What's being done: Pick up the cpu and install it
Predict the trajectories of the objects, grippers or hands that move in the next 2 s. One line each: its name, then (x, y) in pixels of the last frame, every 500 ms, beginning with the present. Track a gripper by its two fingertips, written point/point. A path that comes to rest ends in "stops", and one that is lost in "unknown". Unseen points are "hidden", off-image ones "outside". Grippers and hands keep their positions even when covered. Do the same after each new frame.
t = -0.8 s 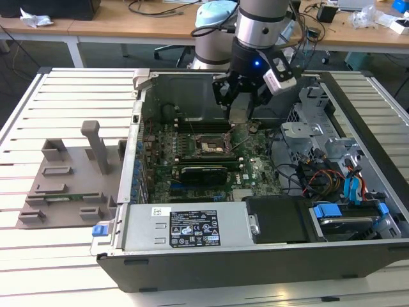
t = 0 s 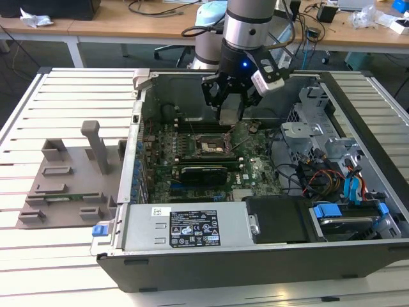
square silver CPU: (229, 117) (226, 117) (224, 118) (221, 118) (220, 118)
gripper: (238, 119)/(218, 119) (235, 120)/(215, 120) (233, 120)/(213, 120) (230, 121)/(211, 121) (229, 121)/(209, 121)

